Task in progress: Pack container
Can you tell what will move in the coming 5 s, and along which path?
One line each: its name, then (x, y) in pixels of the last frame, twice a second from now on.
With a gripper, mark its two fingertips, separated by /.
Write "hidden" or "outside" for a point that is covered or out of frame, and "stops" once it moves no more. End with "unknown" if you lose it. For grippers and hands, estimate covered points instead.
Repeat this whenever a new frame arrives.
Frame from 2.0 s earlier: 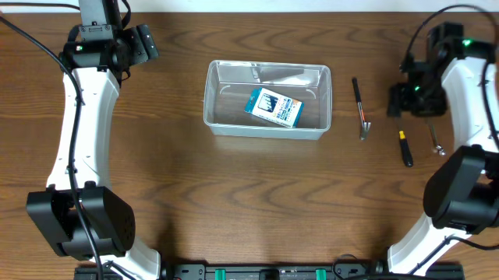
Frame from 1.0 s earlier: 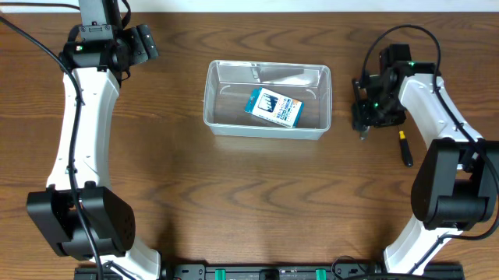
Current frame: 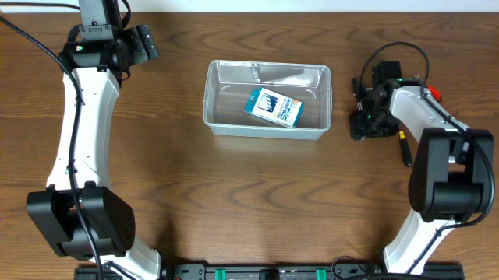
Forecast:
small black-handled hammer: (360, 109) (361, 107) (362, 104) (347, 47) (308, 50) (266, 83) (264, 94) (261, 105) (261, 111) (261, 118) (260, 123)
robot's right gripper: (352, 135)/(372, 133) (362, 134)/(365, 133) (364, 127)/(367, 127) (373, 57)/(376, 56) (310, 81)/(312, 78) (296, 106)/(297, 103) (290, 126)/(290, 122) (288, 121)/(288, 118) (288, 124)/(288, 121) (286, 130)/(289, 114) (287, 106)/(297, 89)

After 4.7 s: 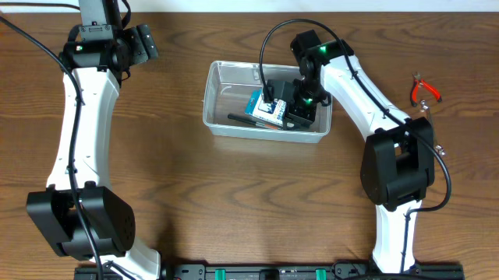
robot's right gripper: (285, 129)/(289, 112) (323, 77)/(341, 64) (395, 98)/(416, 95) (384, 140)/(405, 139) (388, 145)/(408, 143) (391, 149)/(412, 149) (390, 151)/(412, 150) (392, 151)/(413, 153) (393, 152)/(420, 156) (393, 152)/(420, 155) (396, 164)/(427, 165)

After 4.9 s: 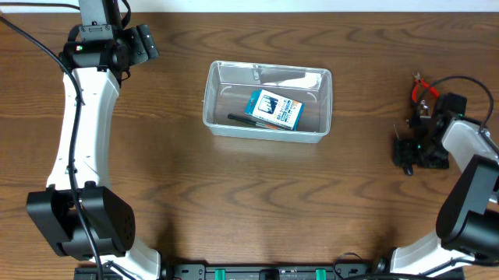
black and yellow screwdriver: (403, 152) (404, 152) (405, 152) (405, 152) (427, 93) (368, 71) (290, 75) (287, 87) (283, 98) (280, 109) (280, 109)
robot's right gripper: (396, 163)/(426, 164) (397, 158)/(418, 155) (400, 159)/(408, 158) (404, 157)/(408, 157) (427, 103)/(431, 103) (356, 59)/(359, 57) (294, 82)/(296, 79) (288, 104)/(289, 101) (279, 114)/(290, 93) (321, 47)/(348, 23) (429, 49)/(456, 48)

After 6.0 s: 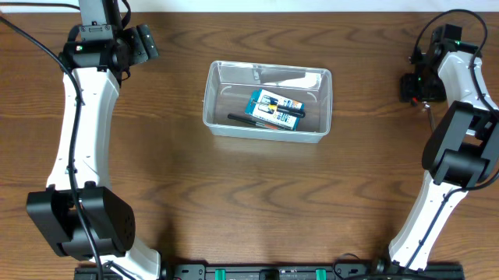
red-handled pliers: (425, 89) (425, 89) (425, 89) (425, 89) (426, 90) (426, 92) (426, 92) hidden hidden (332, 17) (270, 44)
robot's right gripper: (403, 99)/(425, 99) (404, 94)/(423, 95) (405, 93)/(421, 93) (409, 94)/(415, 94) (410, 101)/(415, 102) (412, 102)/(414, 103) (415, 99)/(417, 99) (432, 66)/(434, 67) (397, 36)/(399, 36) (322, 42)/(324, 41) (270, 63)/(272, 62)

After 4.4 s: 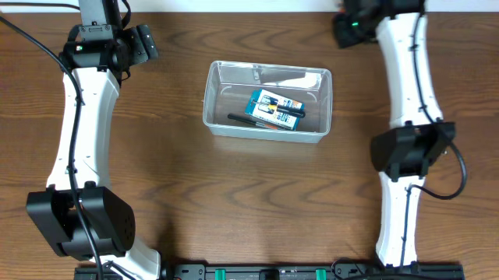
red-handled pliers: (346, 12) (273, 34) (259, 81) (263, 106) stops
robot's right gripper: (337, 37)/(339, 37) (276, 60)/(278, 58) (264, 104)/(265, 102) (263, 120)/(270, 113) (286, 76)/(313, 56) (435, 64)/(470, 59) (429, 115)/(457, 114) (426, 129)/(452, 127) (422, 138)/(445, 138) (435, 141)/(448, 142) (438, 138)/(444, 139)

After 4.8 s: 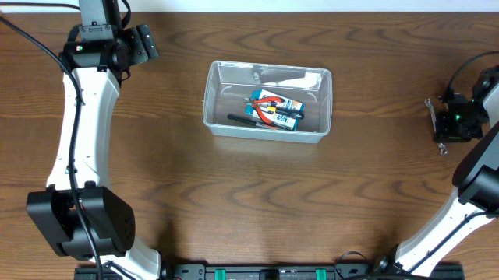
small silver wrench: (435, 126) (435, 126) (434, 125) (431, 67) (346, 31) (301, 61) (265, 99) (262, 108) (265, 113) (267, 117) (267, 117)
robot's right gripper: (437, 139)/(445, 140) (438, 137)/(442, 137) (437, 137)/(437, 137) (438, 77)/(438, 77) (351, 37)/(351, 37) (271, 68)/(271, 68) (270, 110)/(270, 110) (275, 118)/(279, 111) (298, 38)/(335, 20) (360, 17)/(404, 8) (360, 17)/(404, 8)

